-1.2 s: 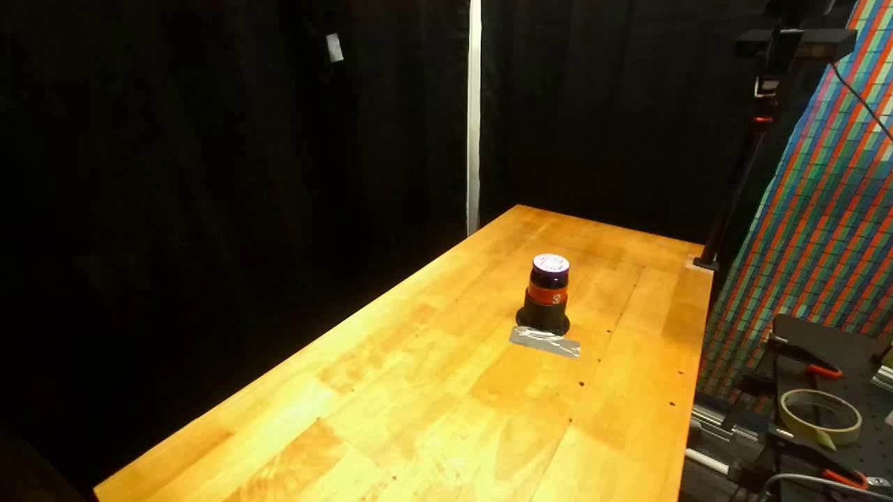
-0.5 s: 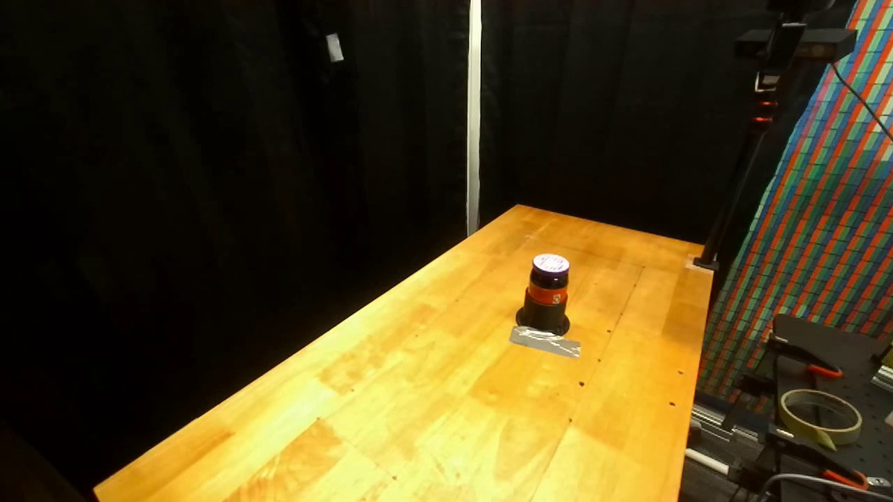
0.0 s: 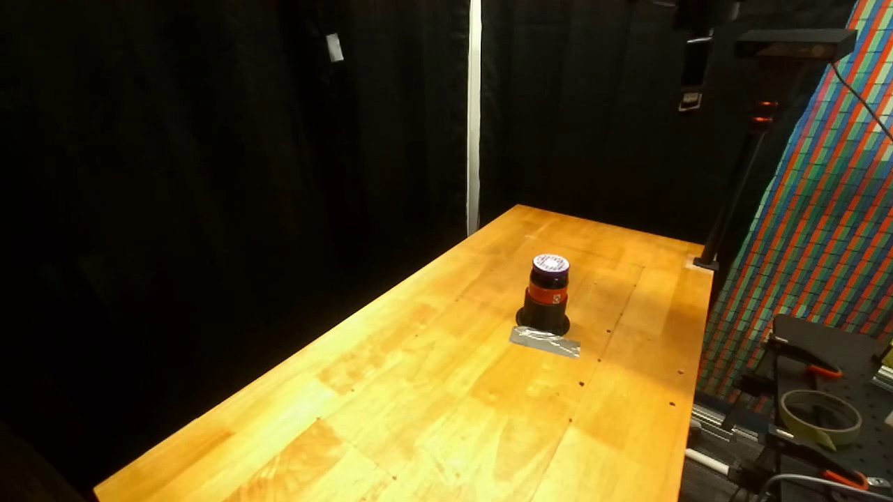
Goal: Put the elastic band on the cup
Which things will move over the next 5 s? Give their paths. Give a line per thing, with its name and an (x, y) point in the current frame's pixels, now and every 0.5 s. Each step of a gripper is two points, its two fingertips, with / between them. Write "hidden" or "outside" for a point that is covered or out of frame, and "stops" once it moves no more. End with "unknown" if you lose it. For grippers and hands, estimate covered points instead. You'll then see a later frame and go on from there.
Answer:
white elastic band: (689, 107) (599, 158) (559, 198) (541, 227) (535, 247) (536, 260) (541, 268) (549, 266) stops
gripper: (693, 102)/(690, 116) (609, 152)/(592, 169) (571, 199)/(549, 212) (552, 222)/(530, 238) (546, 244)/(526, 263) (546, 252)/(526, 272) (552, 263)/(532, 284) (560, 260)/(541, 282) (574, 258)/(554, 280) (587, 264)/(568, 286) (583, 276)/(566, 293)

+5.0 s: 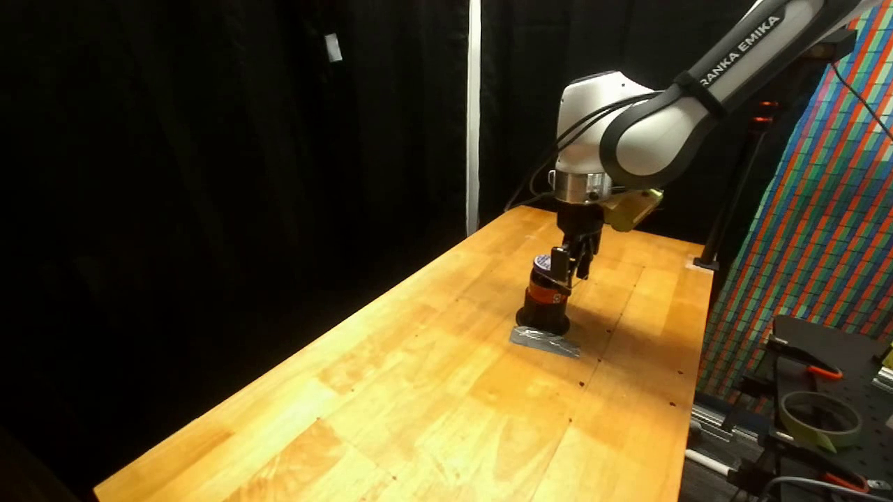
gripper: (583, 276)/(566, 293) (582, 278)/(577, 282) (585, 271)/(582, 272) (581, 263)/(578, 264) (590, 275)/(588, 277) (584, 272)/(582, 274) (581, 272)/(579, 274) (573, 270)/(571, 272) (572, 268)/(570, 270) (570, 258)/(568, 260) (572, 256)/(571, 257)

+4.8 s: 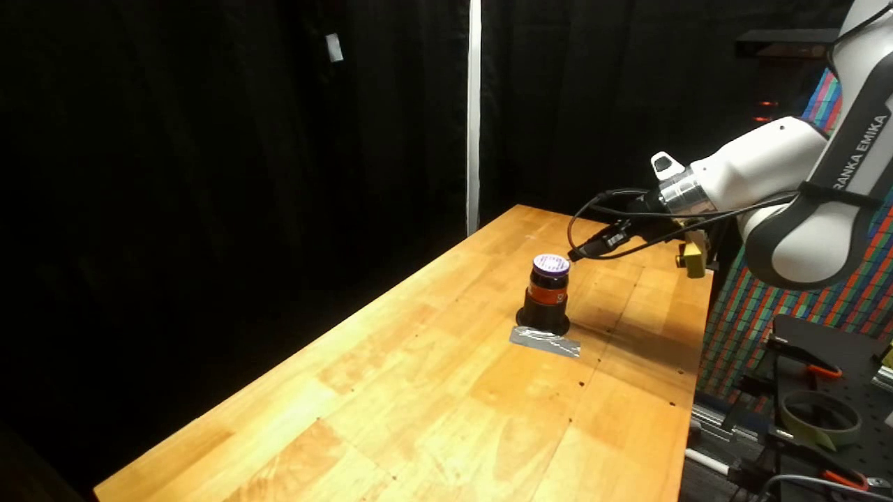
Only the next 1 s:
gripper: (571, 257)/(569, 259) (576, 254)/(575, 255) (606, 257)/(604, 259)

